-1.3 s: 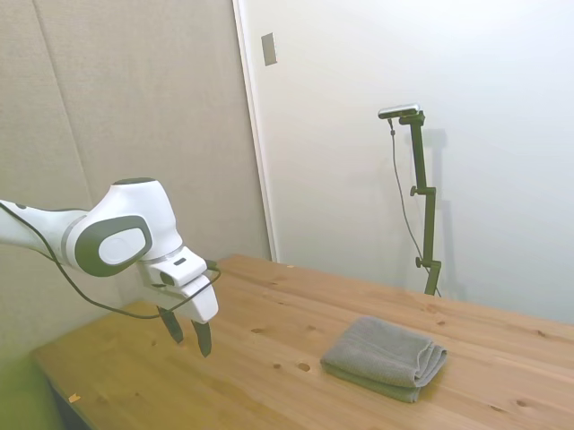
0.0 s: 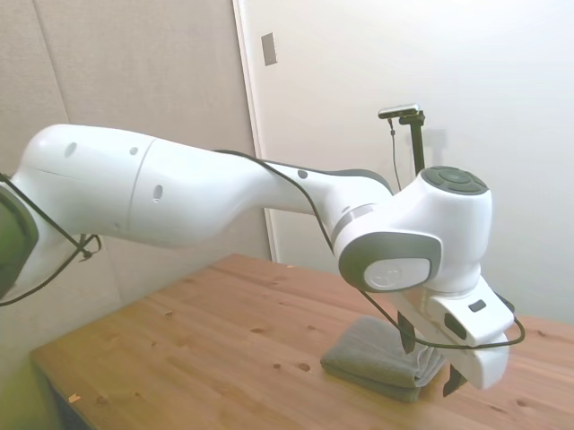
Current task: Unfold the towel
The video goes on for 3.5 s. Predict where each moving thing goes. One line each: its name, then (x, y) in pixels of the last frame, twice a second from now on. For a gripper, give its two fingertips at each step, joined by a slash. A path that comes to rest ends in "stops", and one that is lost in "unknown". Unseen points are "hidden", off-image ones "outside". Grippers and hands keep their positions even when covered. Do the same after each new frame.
gray towel: (384, 357) (384, 357) (384, 357) (383, 357) (383, 357) (381, 356) (366, 349) (348, 350)
robot gripper: (407, 354)/(444, 397) (391, 356)/(424, 396) (375, 358)/(404, 396) (379, 362)/(398, 387) (384, 365)/(392, 377) (373, 343)/(379, 351) (327, 311)/(332, 316) (274, 321)/(281, 324)

